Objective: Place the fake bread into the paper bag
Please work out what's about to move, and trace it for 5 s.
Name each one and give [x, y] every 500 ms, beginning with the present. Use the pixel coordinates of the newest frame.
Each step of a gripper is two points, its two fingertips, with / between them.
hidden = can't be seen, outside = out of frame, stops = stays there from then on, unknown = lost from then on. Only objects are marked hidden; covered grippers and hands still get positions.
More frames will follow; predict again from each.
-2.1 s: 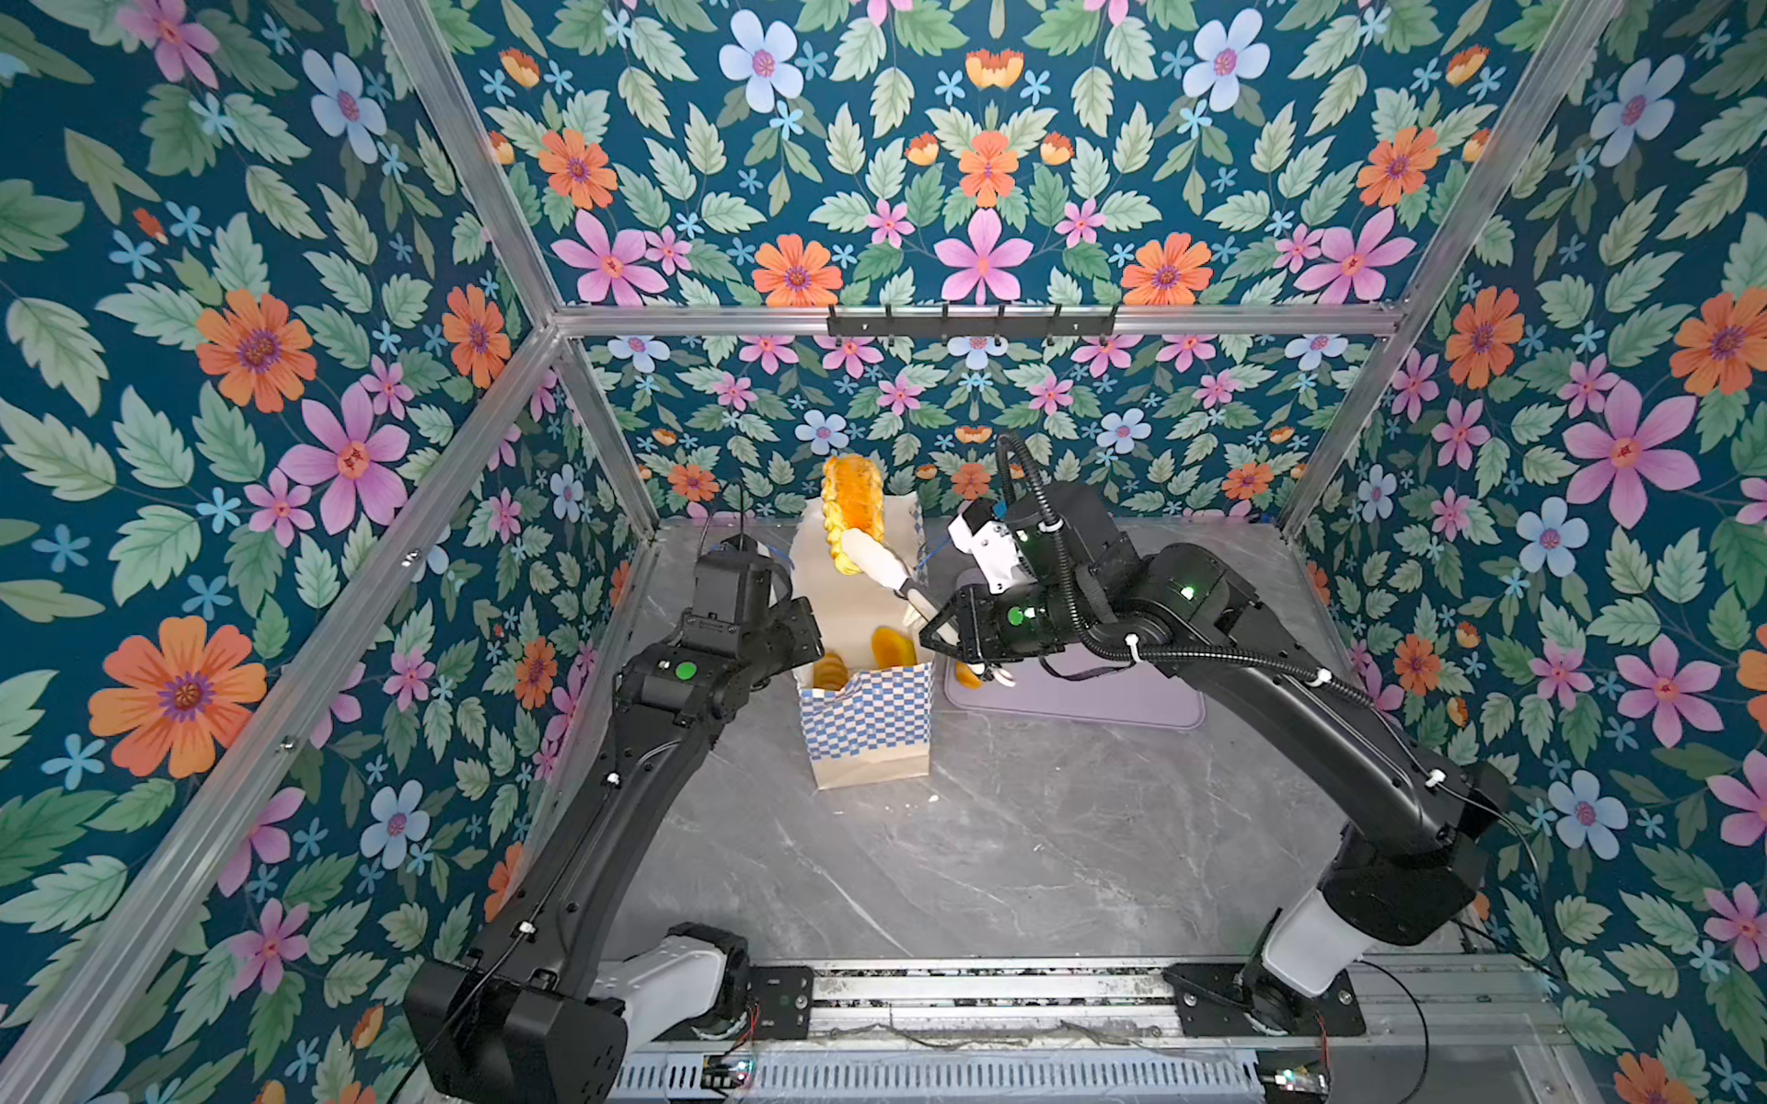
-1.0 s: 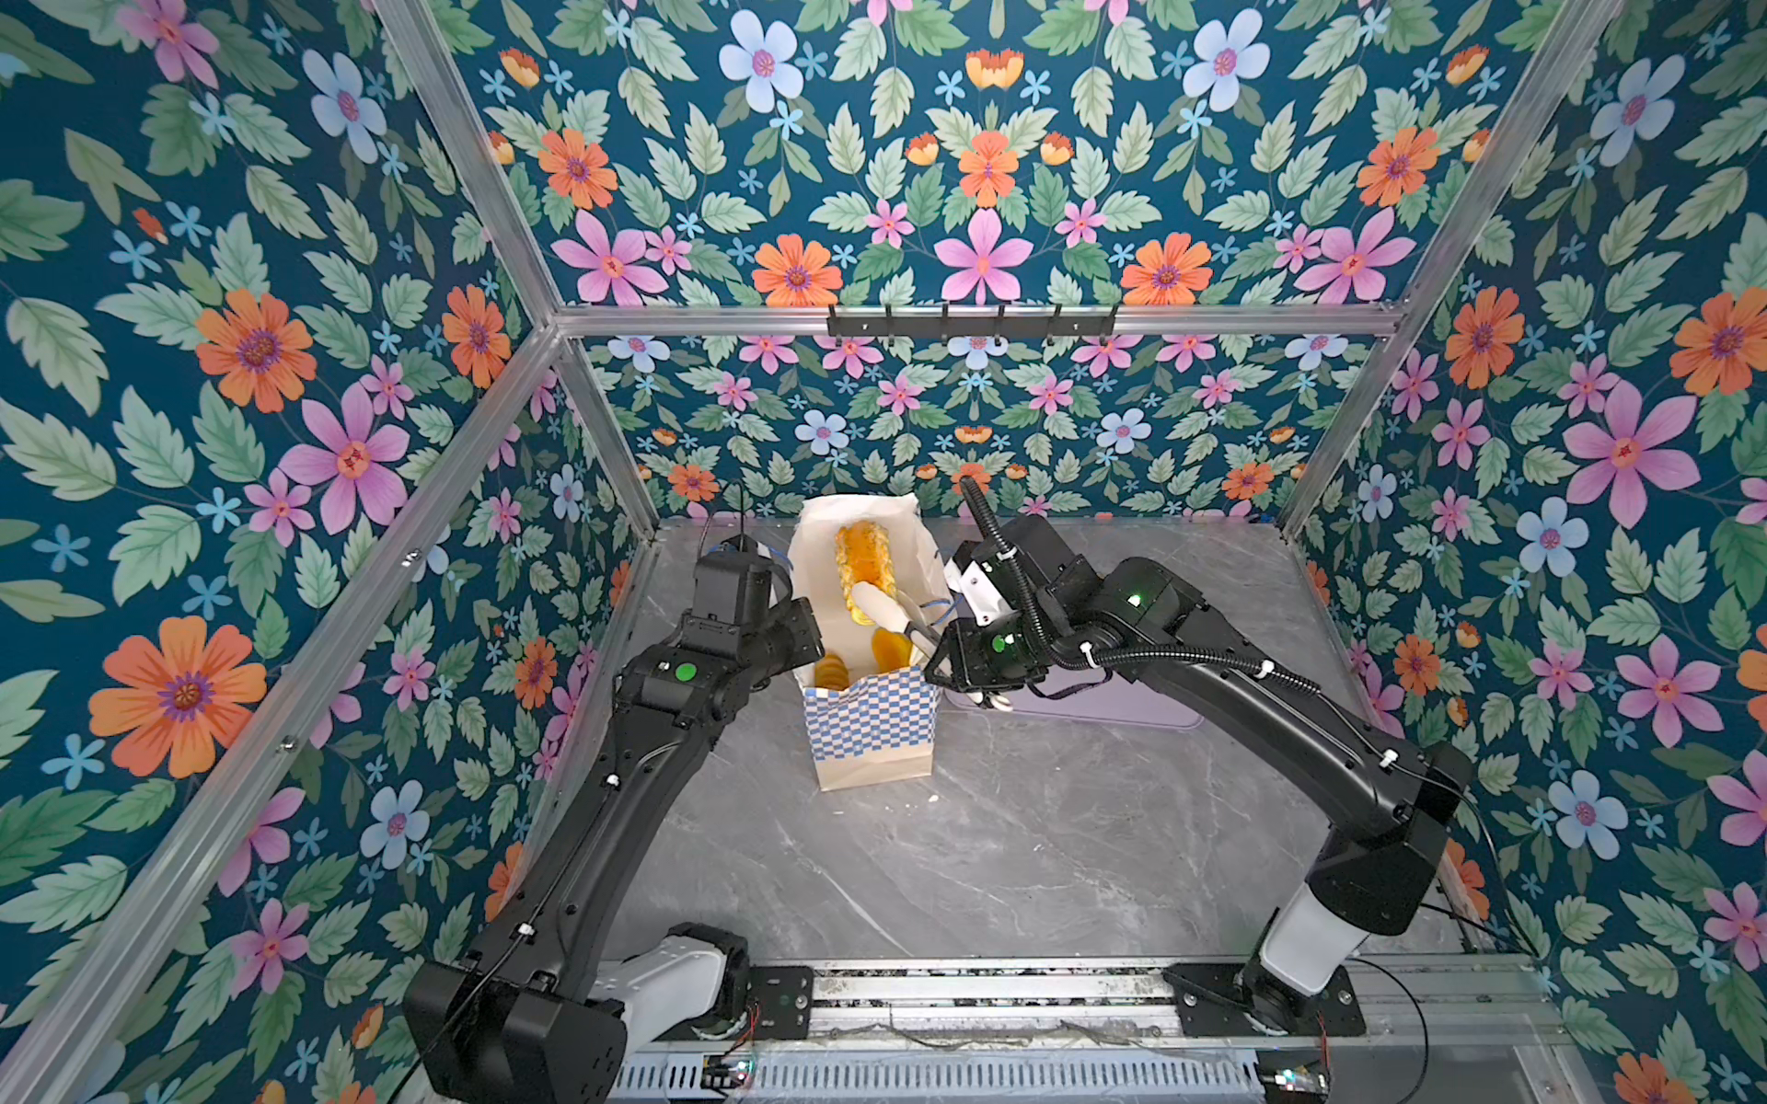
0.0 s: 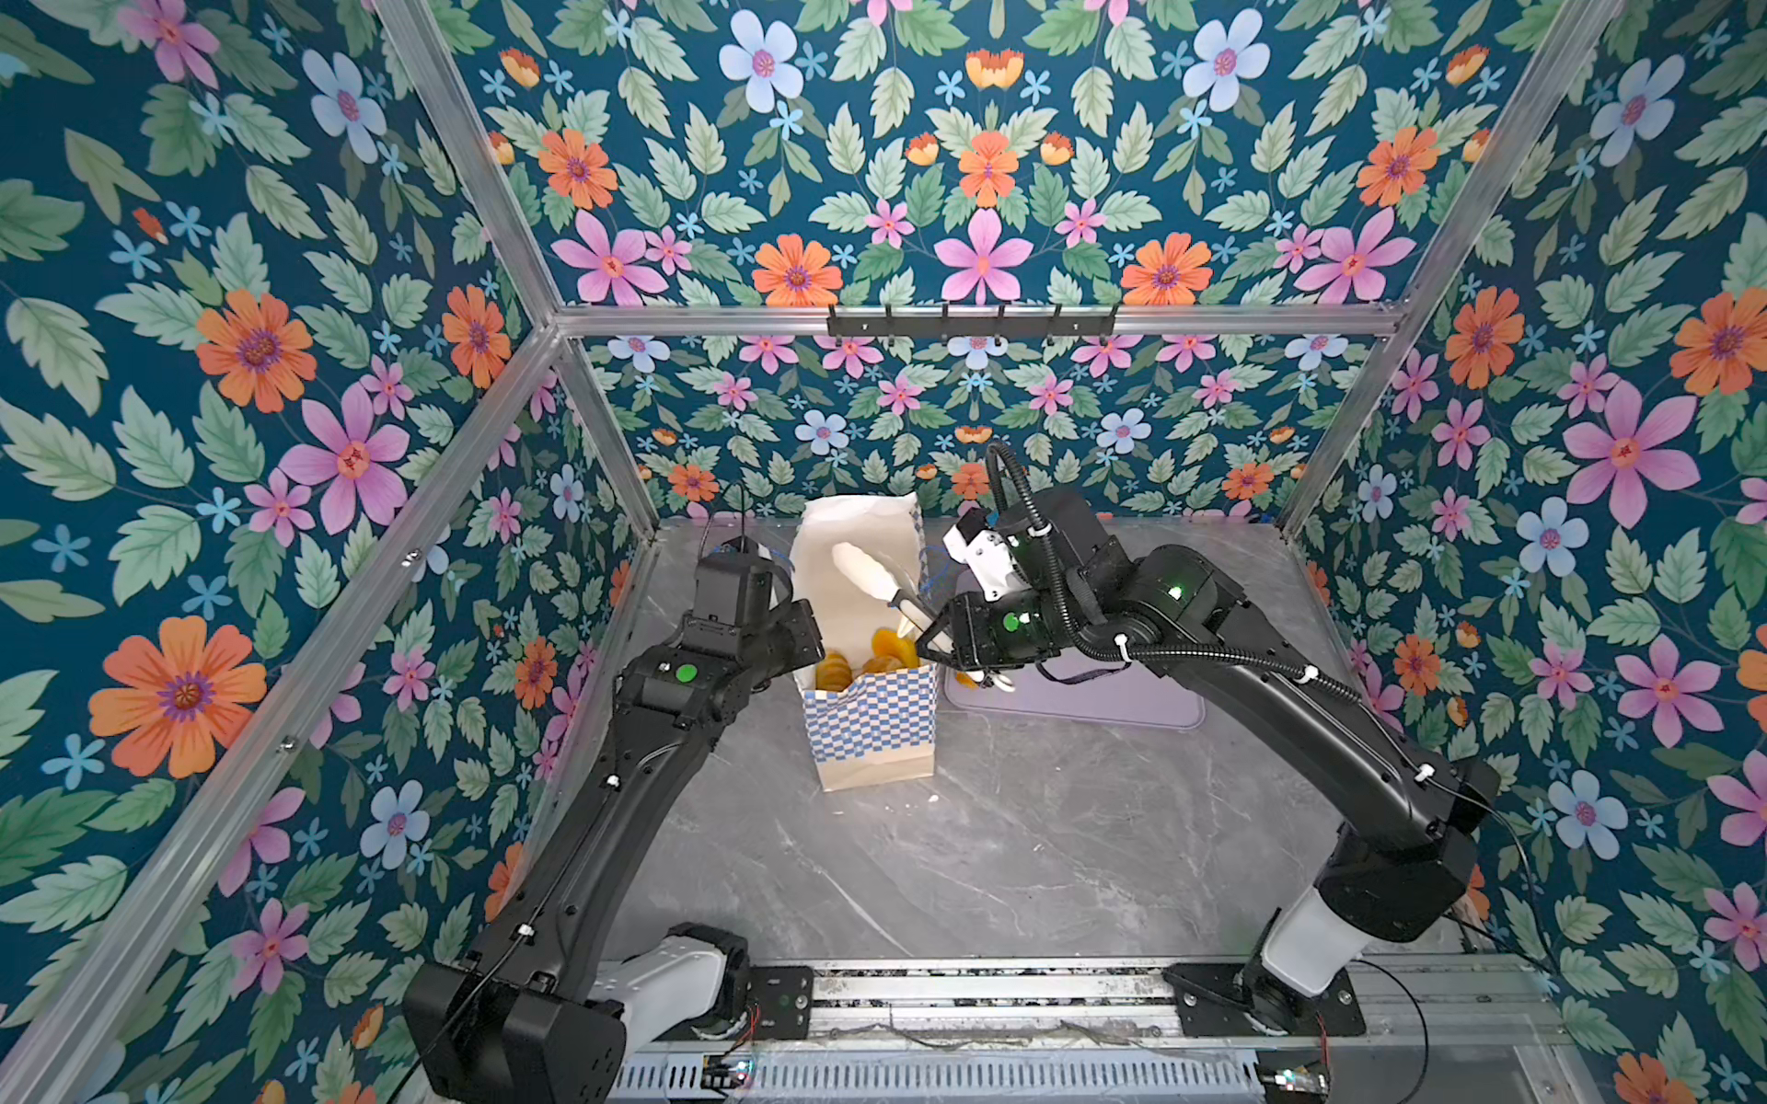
right gripper: [836, 549]/[853, 552] [852, 494]/[870, 506] [913, 446]/[946, 459] [1057, 458]/[1088, 472] [1166, 543]/[1185, 559] [1209, 598]/[1217, 612] [1196, 616]/[1202, 633] [1186, 618]/[1193, 636] [1179, 621]/[1184, 638] [1184, 624]/[1187, 635] [1195, 604]/[1198, 615]

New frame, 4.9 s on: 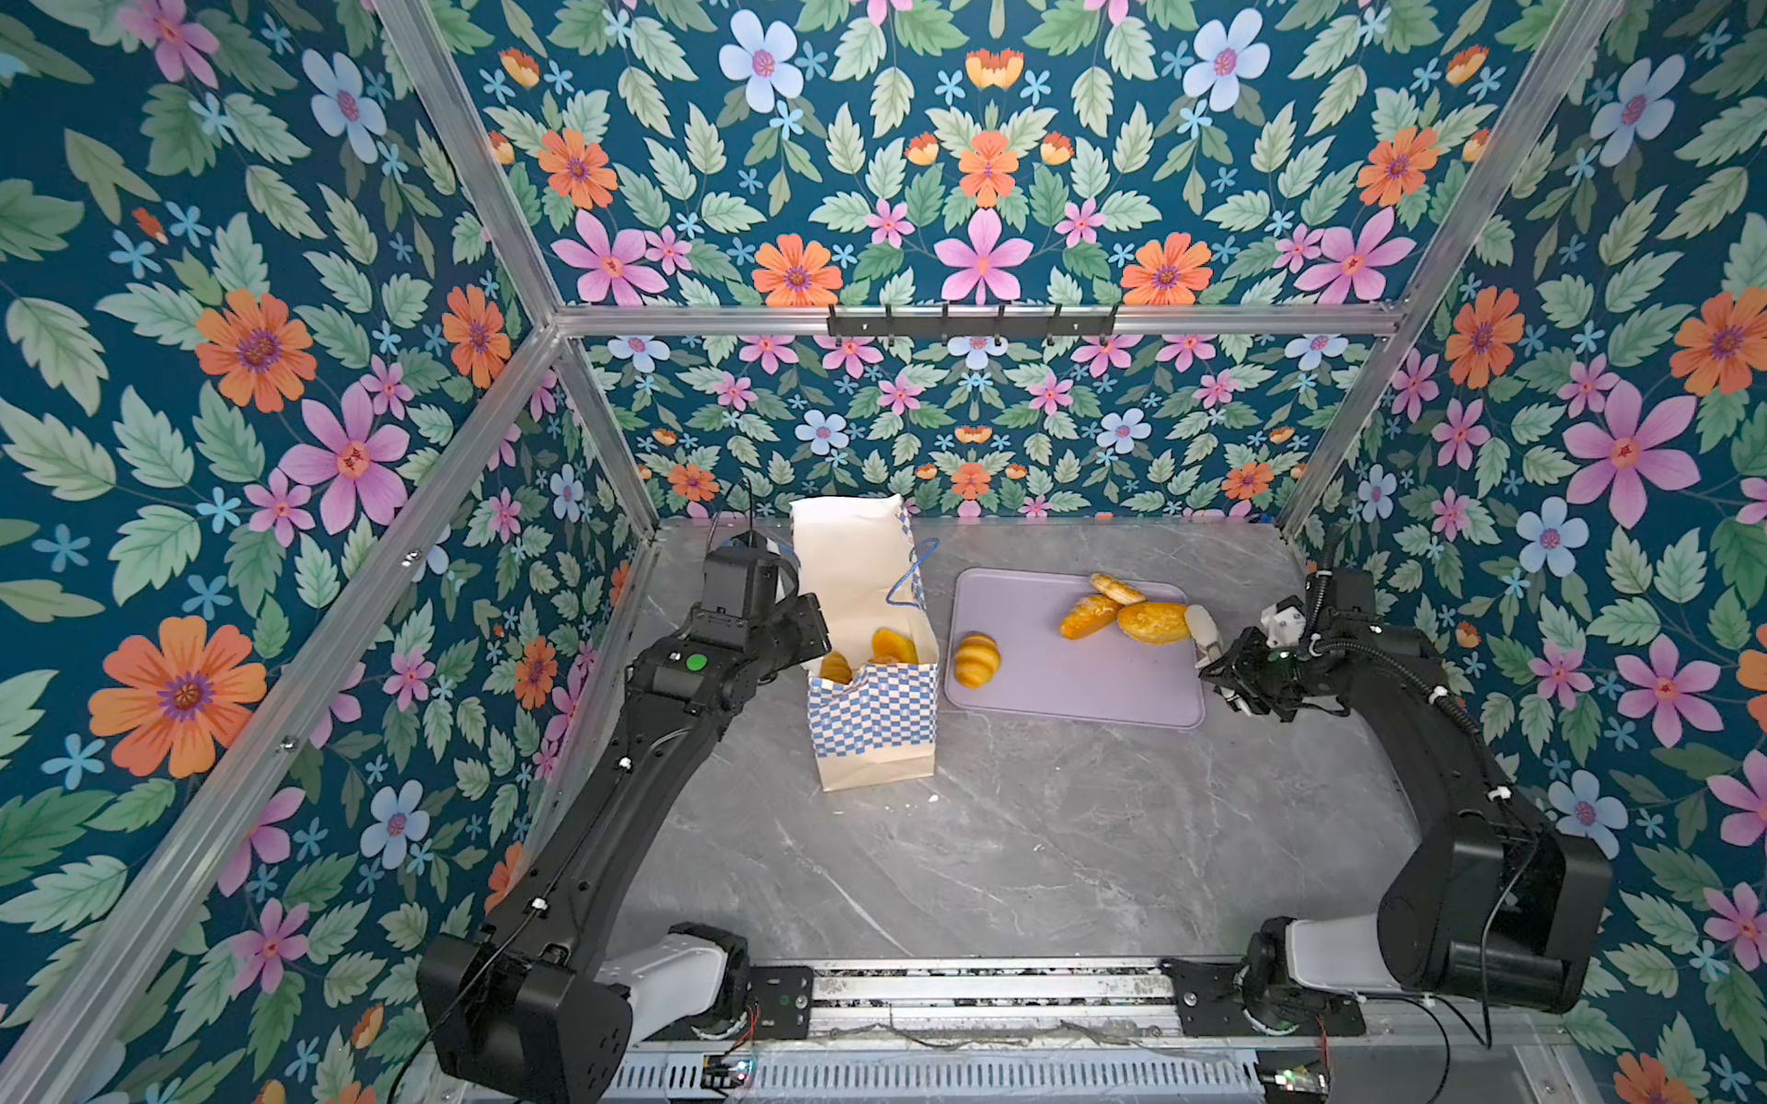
oval bread loaf: [1154, 621] [1163, 592] [1171, 556] [1174, 511] [1154, 473] [1096, 463] [1014, 470] [933, 472] [875, 496] [853, 532] [853, 552]
right gripper: [1193, 610]/[1196, 621] [1207, 581]/[1208, 592] [1219, 545]/[1218, 556] [1225, 498]/[1222, 510] [1209, 457]/[1206, 470] [1152, 443]/[1150, 457] [1065, 443]/[1066, 457] [980, 440]/[983, 453] [915, 460]/[919, 473] [887, 495]/[892, 505] [883, 513]/[889, 522]

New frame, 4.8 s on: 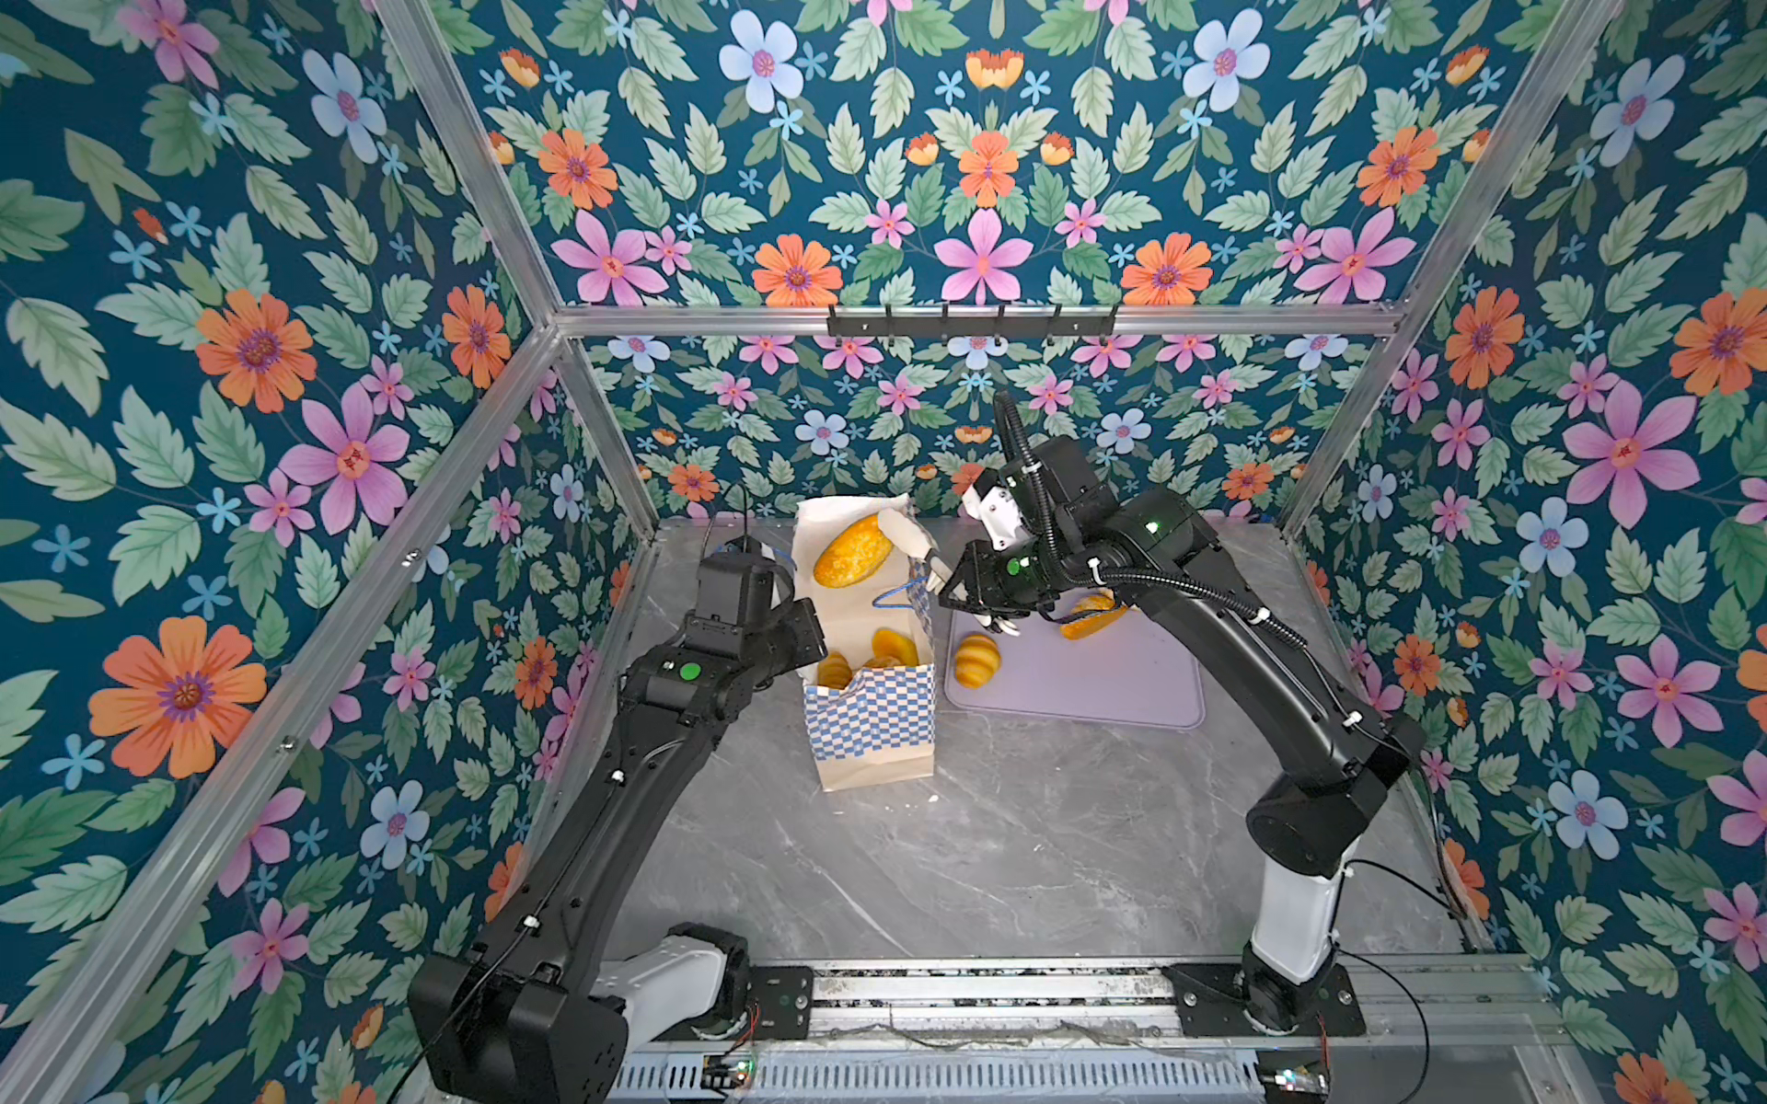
oval bread loaf: [853, 552] [853, 552] [859, 627] [843, 631] stops
right gripper: [883, 513]/[889, 522] [883, 513]/[889, 522] [878, 511]/[897, 511] [892, 467]/[920, 474] [959, 446]/[993, 459] [1035, 457]/[1063, 465] [1087, 498]/[1112, 507] [1119, 538]/[1144, 549] [1131, 562]/[1151, 574] [1151, 575]/[1160, 590] [1160, 585]/[1164, 603]

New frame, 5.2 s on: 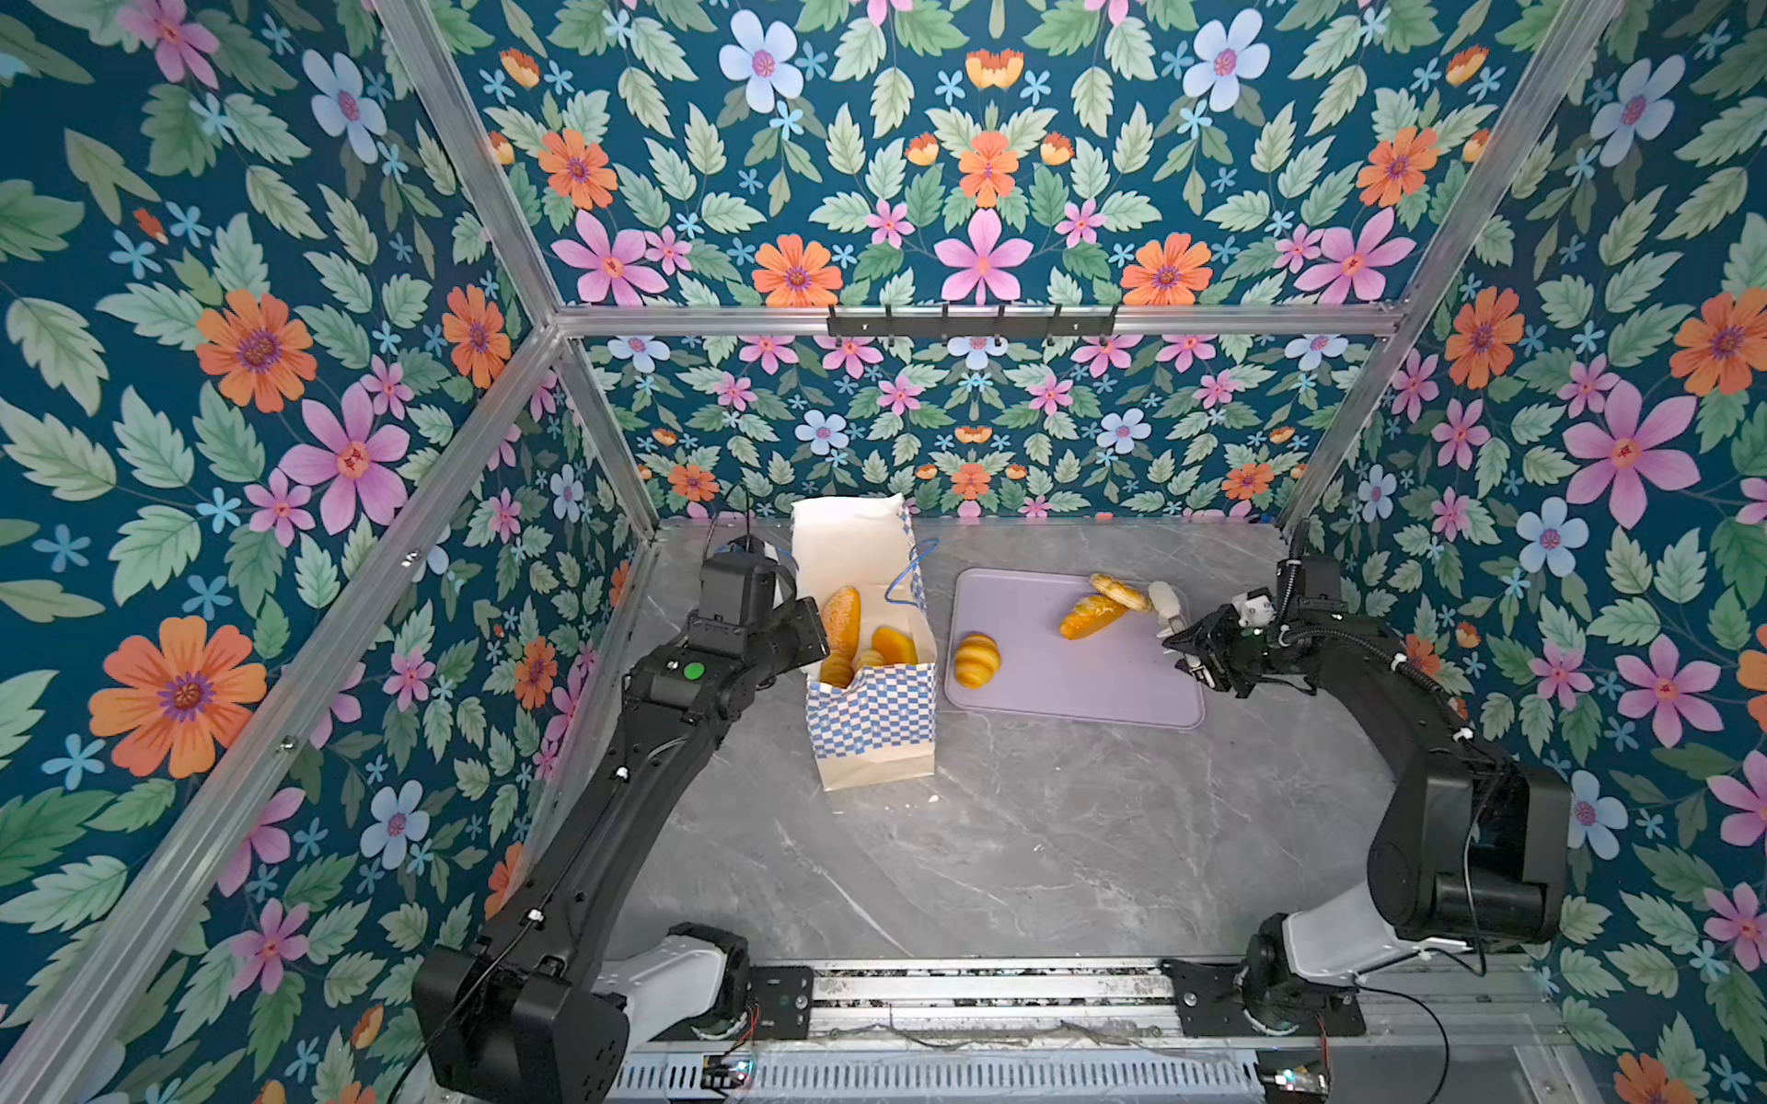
twisted ring bread: [1118, 591] [1115, 590] [1115, 589] [1117, 591] [1123, 588] [1139, 571] [1155, 547] [1173, 510] [1186, 479] [1160, 463] [1121, 478]
right gripper: [1157, 585]/[1160, 604] [1148, 588]/[1151, 607] [1146, 586]/[1149, 604] [1148, 590]/[1150, 604] [1154, 591]/[1156, 602] [1171, 571]/[1172, 582] [1189, 544]/[1189, 555] [1212, 507]/[1208, 518] [1227, 476]/[1222, 487] [1207, 460]/[1201, 471] [1168, 470]/[1165, 481]

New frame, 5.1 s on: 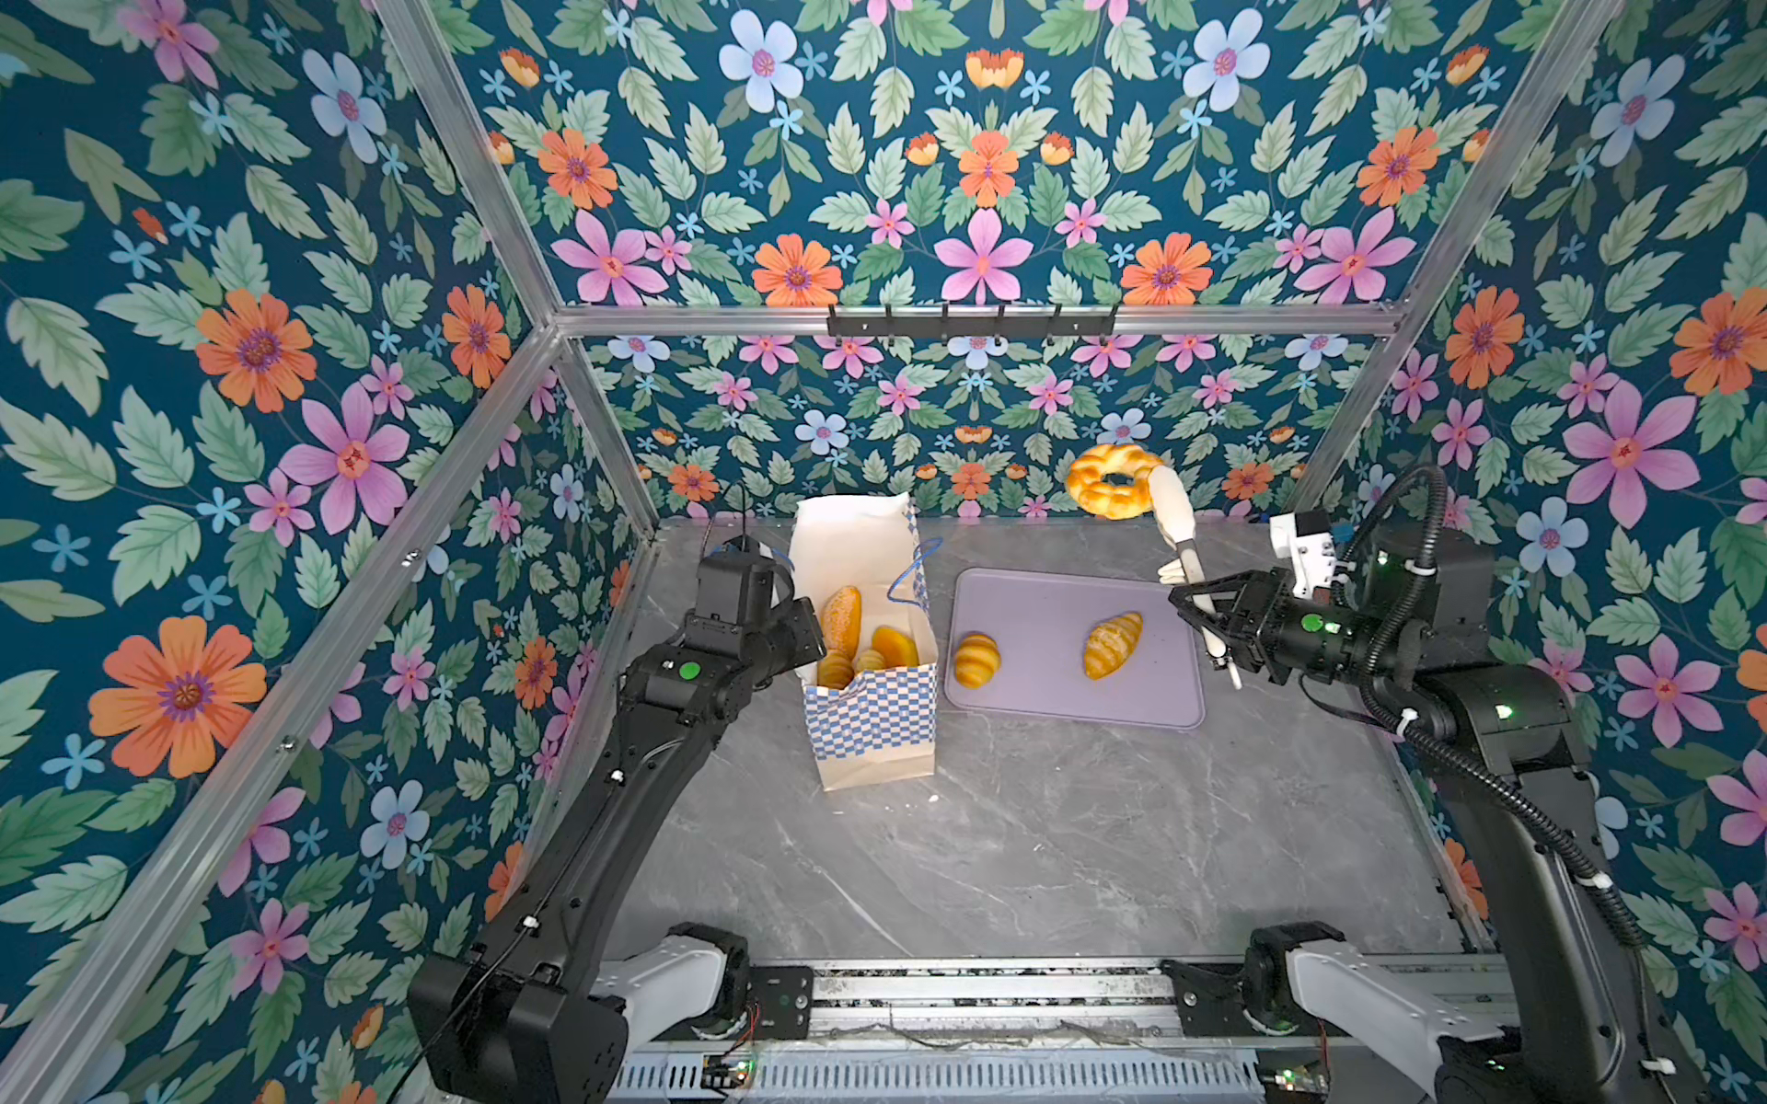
twisted ring bread: [1115, 480] [1043, 482] [971, 484] [912, 490] [874, 499] [852, 519] [854, 555] [855, 590] [855, 620] stops
right gripper: [1162, 472]/[1160, 483] [1088, 469]/[1087, 481] [1014, 466]/[1015, 479] [950, 466]/[954, 479] [901, 473]/[910, 483] [870, 492]/[883, 497] [864, 527]/[881, 526] [856, 549]/[882, 543] [845, 549]/[884, 541] [863, 516]/[901, 511] [942, 472]/[976, 469]

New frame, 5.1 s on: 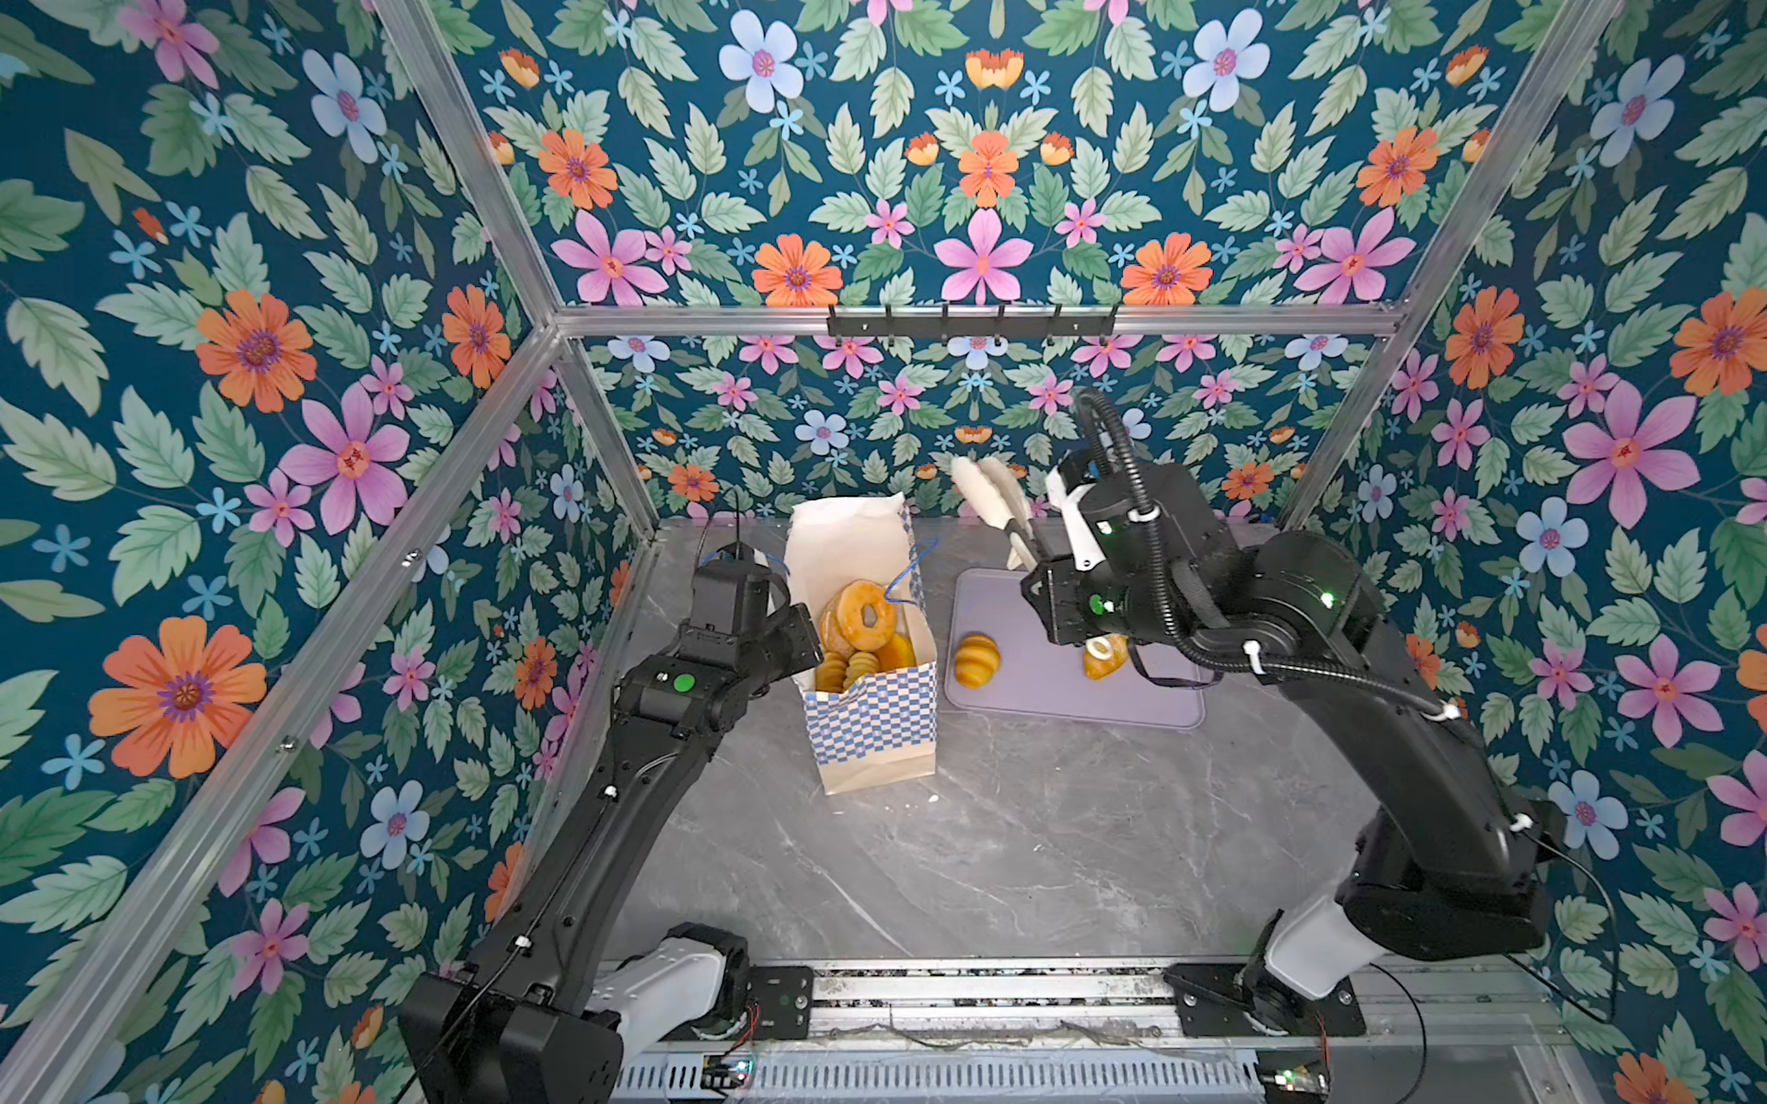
golden croissant: [1110, 643] [1110, 643] [1110, 643] [1110, 643] [1110, 643] [1110, 643] [1110, 645] [1112, 642] [1118, 635] [1134, 589] [1143, 563]
right gripper: [958, 464]/[991, 461] [1085, 512]/[1117, 516] [1122, 583]/[1147, 591] [1129, 613]/[1143, 624] [1110, 615]/[1132, 627] [1093, 622]/[1126, 631] [1088, 627]/[1122, 631] [1093, 626]/[1124, 626] [1104, 618]/[1132, 618] [1119, 574]/[1146, 569] [1126, 549]/[1154, 538]

